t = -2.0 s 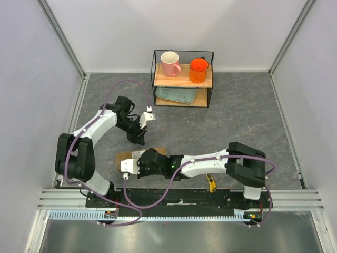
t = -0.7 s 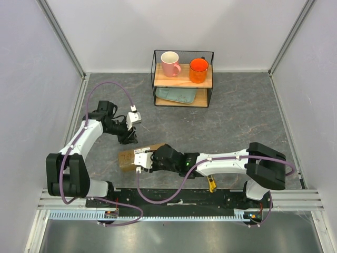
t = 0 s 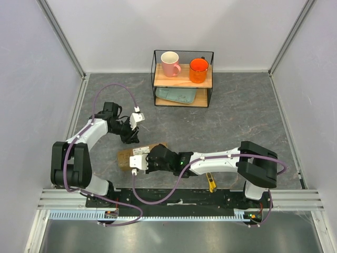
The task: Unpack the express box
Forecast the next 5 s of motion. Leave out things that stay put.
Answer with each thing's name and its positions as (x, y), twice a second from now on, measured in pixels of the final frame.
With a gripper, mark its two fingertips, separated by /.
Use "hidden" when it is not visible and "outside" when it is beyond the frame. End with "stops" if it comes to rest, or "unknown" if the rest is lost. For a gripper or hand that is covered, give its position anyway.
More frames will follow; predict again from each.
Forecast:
robot's left gripper: (138, 137)/(139, 141) (135, 133)/(137, 139) (135, 141)/(135, 149) (137, 137)/(139, 151) (139, 146)/(138, 163) (138, 146)/(137, 163) (136, 144)/(136, 159) (135, 141)/(136, 156) (136, 149)/(136, 155) (137, 157)/(137, 157) (133, 146)/(133, 163)
robot's right gripper: (146, 158)/(146, 158) (147, 151)/(147, 151) (147, 145)/(147, 145) (153, 155)/(156, 142) (154, 152)/(157, 136) (153, 130)/(160, 117) (143, 133)/(147, 125) (139, 142)/(141, 135) (139, 141)/(142, 134) (140, 141)/(143, 135) (144, 141)/(147, 135)

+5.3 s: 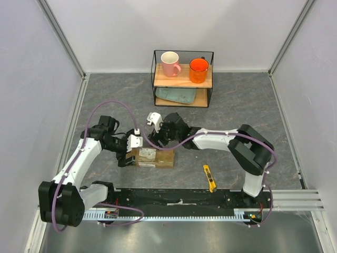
brown cardboard box: (149, 158) (148, 158) (148, 158) (149, 157) (153, 156) (155, 155) stops
robot's left gripper: (137, 146)/(136, 164) (151, 145)/(148, 162) (159, 148)/(155, 165) (161, 147)/(158, 164) (164, 151)/(161, 164) (169, 148)/(164, 161) (170, 148)/(165, 161) (170, 146)/(164, 162) (169, 142)/(164, 160) (167, 139)/(163, 157) (168, 137)/(165, 154)
robot's right gripper: (151, 144)/(156, 132) (172, 145)/(183, 133) (177, 161)/(185, 148) (170, 166)/(176, 151) (167, 165)/(173, 150) (168, 164)/(174, 148) (169, 165)/(173, 148) (169, 164)/(172, 150) (167, 163)/(171, 149) stops

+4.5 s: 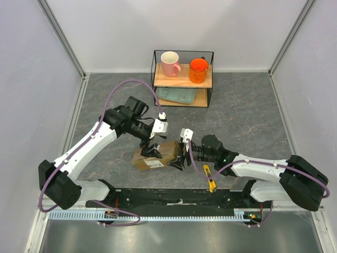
brown cardboard box: (156, 155) (156, 155) (156, 154) (156, 152) (156, 151) (156, 150) (156, 149) (156, 148) (155, 152) (154, 158) (156, 155)
robot's left gripper: (167, 139)/(163, 157) (168, 137)/(165, 154) (167, 137)/(165, 153) (165, 135)/(163, 151) (163, 134)/(162, 150) (163, 137)/(162, 149) (163, 148)/(163, 149) (163, 147)/(163, 147) (164, 144)/(164, 144) (159, 124)/(160, 128) (150, 141)/(150, 158)
robot's right gripper: (167, 163)/(172, 150) (166, 162)/(171, 150) (166, 162)/(171, 149) (166, 160)/(171, 147) (166, 159)/(171, 146) (166, 159)/(171, 146) (166, 159)/(172, 147) (166, 158)/(172, 146) (168, 156)/(174, 144) (166, 170)/(169, 157) (168, 163)/(173, 150)

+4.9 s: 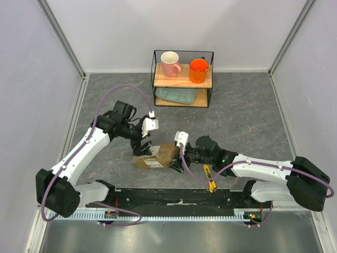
brown cardboard box: (156, 156) (156, 154) (156, 152) (155, 150) (155, 151) (155, 151) (154, 156) (156, 155) (164, 157) (163, 159) (164, 164)
robot's left gripper: (151, 136)/(152, 153) (151, 140)/(151, 157) (148, 138)/(149, 155) (149, 150)/(149, 152) (148, 148)/(148, 148) (146, 145)/(146, 145) (141, 136)/(142, 139) (139, 141)/(141, 157) (139, 150)/(140, 163) (141, 146)/(142, 160) (144, 139)/(146, 152)
robot's right gripper: (167, 165)/(172, 151) (167, 163)/(172, 150) (167, 162)/(172, 149) (167, 161)/(172, 148) (167, 161)/(172, 148) (167, 161)/(172, 148) (166, 165)/(170, 152) (168, 164)/(173, 152) (179, 165)/(189, 153) (177, 176)/(187, 164) (173, 168)/(185, 155)

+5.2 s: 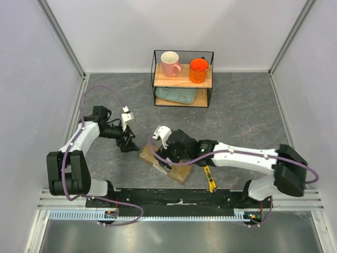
brown cardboard box: (165, 164) (165, 164) (164, 164) (155, 156) (143, 151) (141, 148) (145, 144) (148, 146) (151, 149) stops
robot's left gripper: (135, 137)/(139, 149) (129, 135)/(133, 146) (128, 131)/(132, 144) (118, 103)/(125, 120) (116, 105)/(123, 121) (118, 122)/(124, 136) (128, 110)/(135, 128) (149, 122)/(151, 141) (159, 141)/(158, 158) (157, 144)/(157, 159) (149, 133)/(151, 144)
robot's right gripper: (160, 163)/(171, 148) (154, 167)/(161, 151) (153, 168)/(159, 156) (144, 156)/(148, 141) (132, 153)/(138, 141) (130, 149)/(136, 137) (131, 146)/(139, 132) (138, 156)/(144, 139) (150, 165)/(154, 145) (153, 149)/(162, 129) (166, 150)/(179, 136)

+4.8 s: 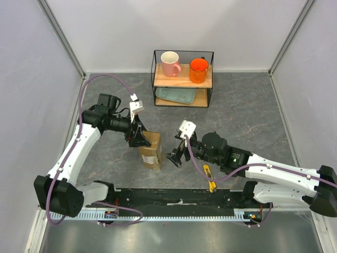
robot's right gripper: (164, 154)/(175, 137) (165, 154)/(171, 146) (159, 154)/(164, 147) (158, 154)/(162, 149) (161, 150)/(161, 150) (166, 149)/(166, 149) (163, 158)/(177, 145) (159, 160)/(168, 149) (159, 154)/(166, 146) stops

